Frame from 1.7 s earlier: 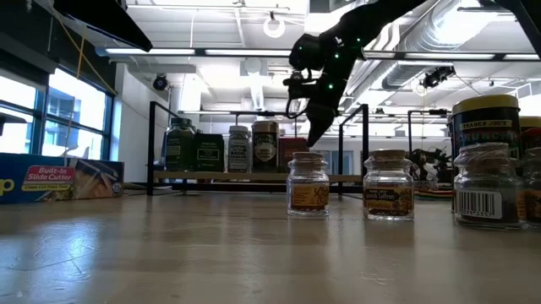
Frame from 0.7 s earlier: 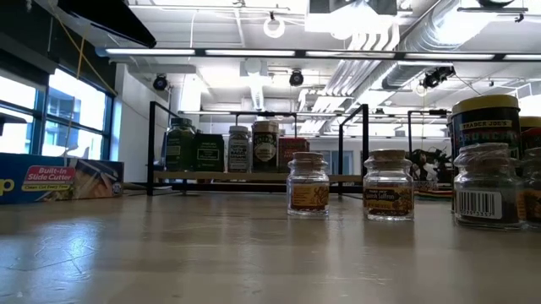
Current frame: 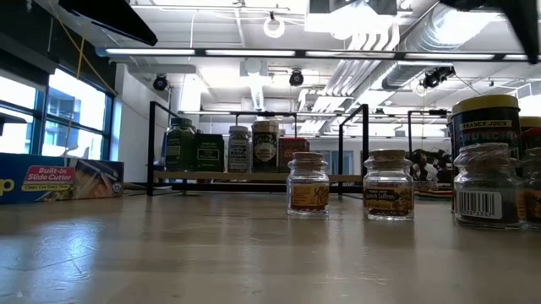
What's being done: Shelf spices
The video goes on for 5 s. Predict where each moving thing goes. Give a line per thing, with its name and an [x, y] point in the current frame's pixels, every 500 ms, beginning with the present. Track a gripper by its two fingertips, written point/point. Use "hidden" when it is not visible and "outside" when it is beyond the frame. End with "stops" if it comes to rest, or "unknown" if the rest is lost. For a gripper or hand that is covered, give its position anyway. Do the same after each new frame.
red spice tin: [536, 171] [536, 171] [536, 171] hidden hidden hidden [309, 151] [301, 153] [299, 153] stops
yellow-lidded Trader Joe's canister: [486, 158] [483, 158] [476, 158] [469, 157] stops
robot's right gripper: outside/[539, 83] outside/[529, 144] outside/[508, 173] outside [480, 1]/[446, 31] [323, 115]/[317, 117] [302, 150]/[299, 148] [291, 147]/[288, 144] [292, 111]/[289, 113] [313, 150]/[312, 150] [299, 164]/[298, 164]

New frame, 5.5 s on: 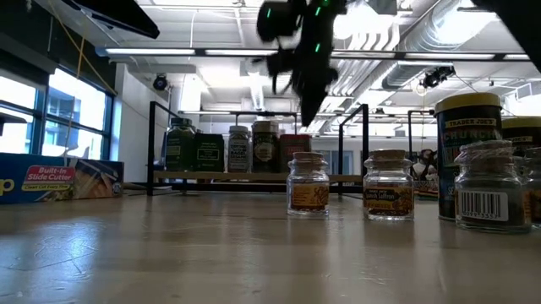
robot's left gripper: [160, 33]/[158, 31] [177, 8]/[176, 5] outside outside [220, 40]/[222, 40] [217, 65]/[218, 64] [203, 78]/[206, 77] [233, 53]/[233, 52] [222, 64]/[222, 64] [229, 53]/[229, 53] [228, 57]/[228, 57]
robot's right gripper: [302, 139]/[302, 139] [328, 25]/[328, 25] [353, 18]/[352, 18] [322, 40]/[322, 41] [313, 71]/[313, 71] [321, 84]/[321, 84] [318, 83]/[319, 83] [286, 77]/[286, 77] [296, 133]/[296, 133] [309, 62]/[309, 62] [342, 1]/[342, 1]

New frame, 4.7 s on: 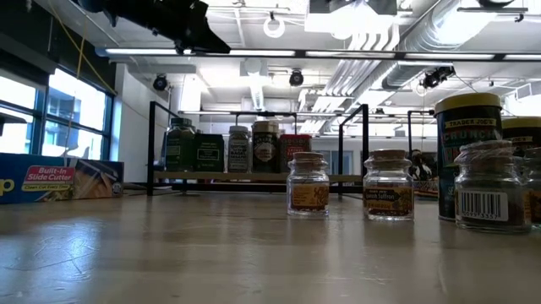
yellow-lidded dark canister: [522, 164] [522, 164] [522, 164] [522, 164] [522, 164] [524, 165] [523, 165] hidden [441, 154] [369, 93] [326, 110]
robot's left gripper: [230, 51]/[230, 51] [231, 59]/[231, 59] [234, 55]/[234, 55] [234, 58]/[234, 58] [238, 74]/[238, 74] stops
robot's right gripper: [320, 16]/[320, 16] [373, 26]/[373, 26] [504, 101]/[501, 103] outside [520, 147]/[527, 152] [498, 150]/[522, 151] [497, 150]/[517, 151] [472, 144]/[474, 149] [437, 139]/[438, 146] [371, 79]/[372, 88] [323, 98]/[325, 101]

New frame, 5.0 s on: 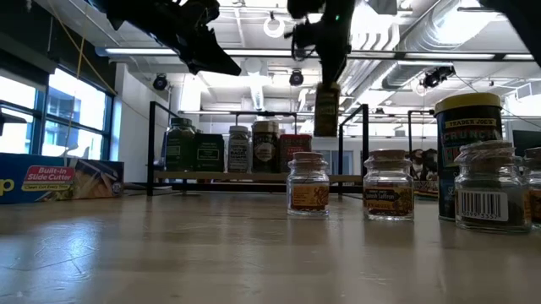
yellow-lidded dark canister: [326, 110] [326, 135] [323, 142] [322, 146] [321, 151] stops
robot's left gripper: [240, 73]/[240, 73] [240, 73]/[240, 73] [240, 72]/[240, 72] [241, 71]/[241, 71] [241, 71]/[241, 71] [241, 67]/[241, 67] [231, 63]/[230, 63] [230, 61]/[230, 61] [230, 62]/[230, 62] [230, 63]/[230, 63] [229, 67]/[229, 67]
robot's right gripper: [323, 98]/[325, 101] [325, 126]/[326, 128] [320, 132]/[324, 134] [316, 134]/[320, 136] [319, 135]/[324, 138] [327, 88]/[328, 93] [376, 34]/[373, 49] [496, 120]/[494, 128] outside/[526, 129] outside outside/[403, 37]

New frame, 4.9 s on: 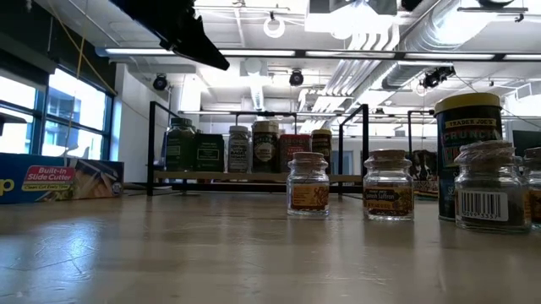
red spice tin: [295, 154] [295, 154] [295, 154] [295, 154] [295, 154] [295, 154] [295, 154] [286, 154] [281, 154] stops
yellow-lidded Trader Joe's canister: [469, 157] [469, 157] [469, 157] [469, 157] [474, 157] [386, 105] [340, 98] [329, 115] [330, 129] [332, 137] [335, 145]
corked glass saffron jar: [388, 185] [388, 185] [388, 185] [388, 185] [388, 185] [370, 185] [362, 185] stops
dark canister with white emblem: [265, 147] [265, 147] [265, 147] [265, 147] [265, 147] [265, 147] [265, 147] [258, 147] [254, 147] stops
robot's right gripper: outside/[407, 24] [461, 64]/[411, 85] [455, 89]/[411, 102] [501, 107]/[430, 116] [497, 138]/[439, 142] [426, 97]/[394, 104] [333, 84]/[327, 87] [327, 106]/[325, 109] [337, 115]/[333, 117] [337, 136]/[335, 136] [333, 136]/[331, 135]

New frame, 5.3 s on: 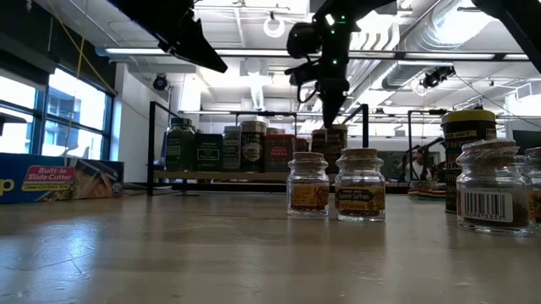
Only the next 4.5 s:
robot's left gripper: [227, 70]/[227, 70] [227, 70]/[227, 70] [227, 70]/[227, 70] [227, 69]/[227, 69] [227, 69]/[227, 69] [227, 69]/[227, 69] [227, 68]/[227, 68] [227, 68]/[227, 68] [233, 62]/[233, 62] [218, 80]/[218, 80]
robot's right gripper: [325, 136]/[324, 134] [320, 126]/[318, 124] [332, 122]/[332, 122] [331, 133]/[331, 133] [320, 133]/[320, 133] [334, 130]/[334, 130] [332, 135]/[332, 135] [322, 135]/[322, 135] [317, 96]/[317, 96] [263, 117]/[263, 117]

